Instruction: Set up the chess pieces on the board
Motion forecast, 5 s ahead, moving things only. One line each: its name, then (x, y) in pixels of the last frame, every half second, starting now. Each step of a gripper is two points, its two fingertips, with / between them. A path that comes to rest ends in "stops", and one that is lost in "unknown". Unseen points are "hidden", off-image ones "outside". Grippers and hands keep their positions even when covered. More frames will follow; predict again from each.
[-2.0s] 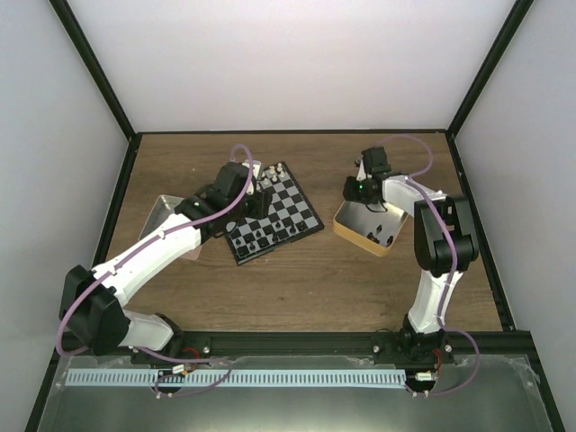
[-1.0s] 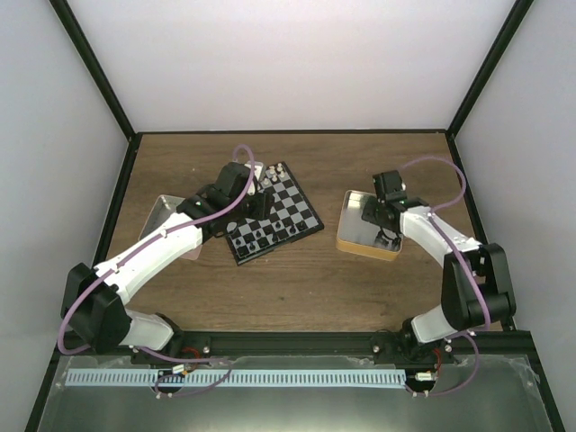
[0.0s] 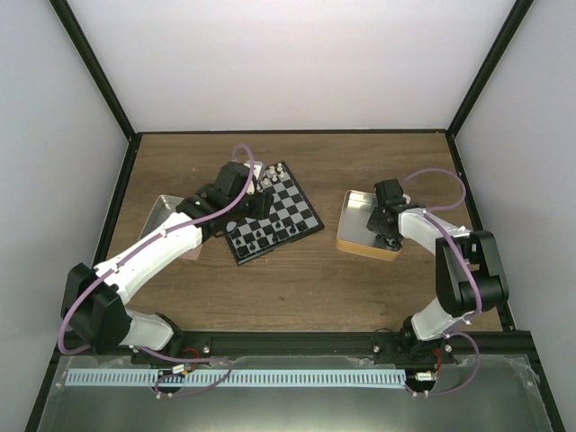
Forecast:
robot's left gripper: (254, 195)/(273, 199) (240, 187)/(260, 189) (234, 186)/(255, 186) (234, 186)/(255, 186) (234, 186)/(255, 186) (230, 184)/(251, 184) (187, 199)/(217, 198) (194, 188)/(229, 188) (201, 149)/(237, 147) (213, 146)/(247, 144) (216, 146)/(250, 145)
robot's right gripper: (382, 226)/(384, 227) (335, 196)/(337, 196) (294, 204)/(296, 203) (293, 214)/(295, 214) (291, 212)/(298, 210) (324, 204)/(338, 205) (371, 212)/(392, 219) (364, 210)/(390, 220) (364, 221)/(380, 227) (371, 234)/(385, 240) (374, 230)/(388, 233)

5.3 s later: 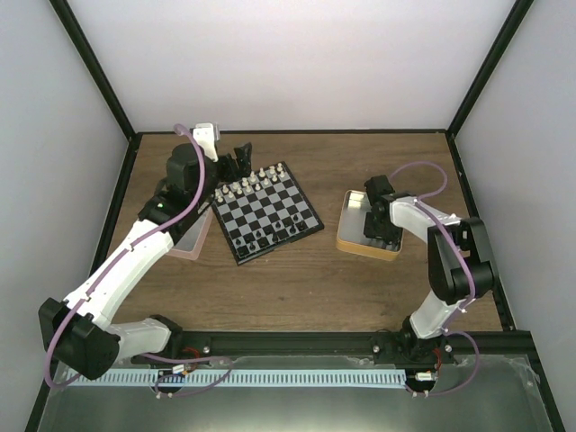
tall black chess piece: (382, 239) (382, 239) (382, 239) (382, 240) (383, 239) hidden hidden hidden hidden (365, 220) (364, 220)
robot's left gripper: (216, 146)/(250, 145) (216, 146)/(250, 145) (216, 146)/(250, 145) (217, 146)/(250, 145) (218, 147)/(252, 146) (219, 147)/(252, 147) (219, 147)/(253, 147) (220, 148)/(253, 148) (228, 150)/(260, 152) (268, 169)/(292, 174) (292, 187)/(314, 192)
robot's right gripper: (375, 233)/(388, 235) (379, 232)/(387, 233) (373, 228)/(385, 232) (374, 232)/(390, 236) (384, 221)/(397, 226) (378, 230)/(389, 233) (373, 233)/(388, 236) (378, 238)/(386, 239) (373, 226)/(378, 228) (353, 201)/(355, 204) (354, 190)/(358, 196)

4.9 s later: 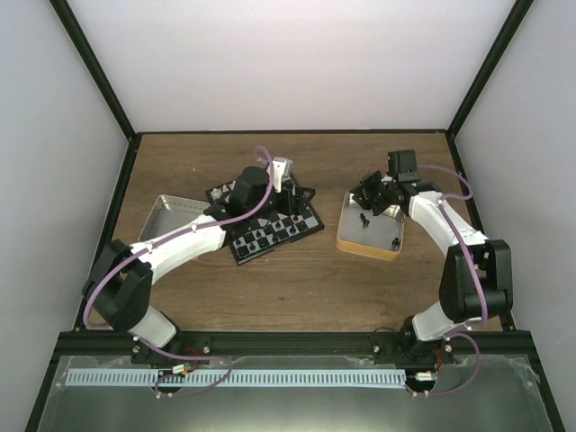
tall black chess piece: (364, 220) hidden hidden hidden hidden hidden hidden (329, 182) (311, 190) (308, 195) (306, 197)
robot's left gripper: (293, 187)/(314, 192) (290, 189)/(312, 194) (289, 191)/(311, 196) (288, 192)/(310, 197) (288, 190)/(310, 195) (287, 189)/(310, 195) (286, 180)/(309, 184) (295, 164)/(310, 160) (306, 184)/(311, 180) (305, 192)/(310, 187) (306, 194)/(307, 193)
robot's right gripper: (351, 191)/(353, 196) (365, 206)/(379, 213) (366, 195)/(381, 199) (350, 216)/(367, 218) (350, 223)/(365, 224) (356, 229)/(365, 230) (357, 218)/(363, 219) (320, 186)/(323, 184) (310, 199)/(312, 196) (308, 200)/(311, 197) (307, 203)/(311, 199)

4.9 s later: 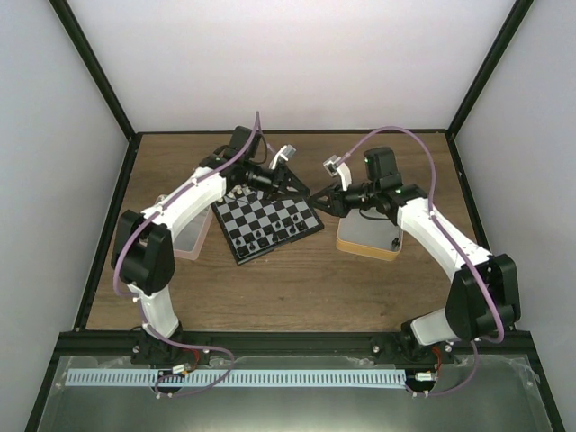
tall black chess piece: (307, 197) (294, 203) (282, 211) hidden hidden hidden hidden (272, 237) stops
robot's left gripper: (306, 194)/(308, 193) (288, 193)/(290, 192) (280, 225)/(283, 226) (282, 226)/(285, 226) (283, 228)/(286, 229) (283, 228)/(287, 230) (281, 227)/(287, 230) (280, 211)/(291, 215) (254, 175)/(271, 177) (255, 163)/(272, 163) (259, 166)/(276, 166)
robot's right gripper: (308, 203)/(310, 200) (308, 209)/(324, 200) (324, 199)/(344, 202) (329, 212)/(348, 216) (331, 211)/(351, 215) (331, 212)/(352, 216) (331, 213)/(352, 217) (348, 212)/(368, 218) (381, 233)/(395, 241) (388, 236)/(397, 240) (394, 239)/(404, 243)

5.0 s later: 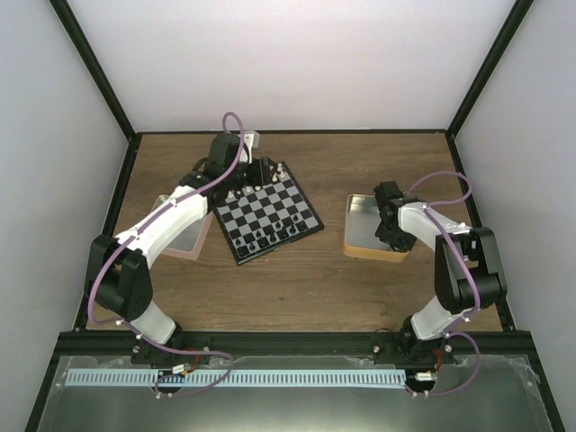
black chess rook: hidden (395, 243) (395, 242) hidden hidden hidden (312, 221) stops
robot's left gripper: (259, 166)/(276, 166) (259, 166)/(275, 166) (259, 167)/(275, 167) (248, 168)/(265, 167) (240, 174)/(257, 172) (239, 175)/(257, 173) (239, 175)/(257, 173) (239, 175)/(257, 173) stops
robot's right gripper: (394, 239)/(404, 243) (398, 233)/(403, 235) (396, 224)/(398, 225) (351, 203)/(354, 203) (313, 220)/(316, 220) (308, 218)/(311, 217) (308, 218)/(315, 218) (329, 188)/(347, 194) (370, 186)/(385, 201) (374, 192)/(378, 195) (346, 205)/(348, 206)

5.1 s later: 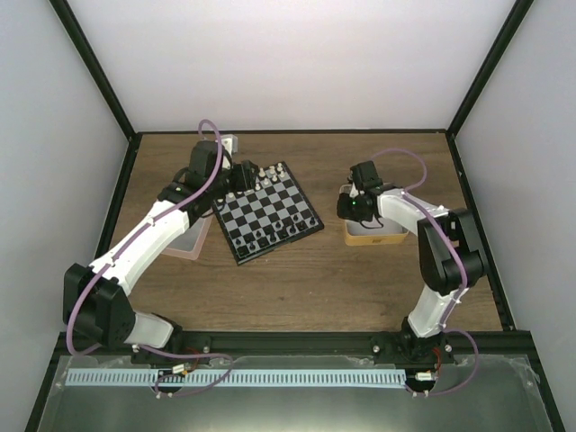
robot's right gripper: (341, 212)/(344, 212) (367, 193)/(377, 200) (387, 195)/(392, 204) (389, 198)/(393, 206) (390, 198)/(391, 199) (375, 185)/(376, 186) (302, 182)/(303, 183) (288, 202)/(289, 202) (287, 204)/(292, 207) (288, 200)/(296, 204) (281, 200)/(291, 201)

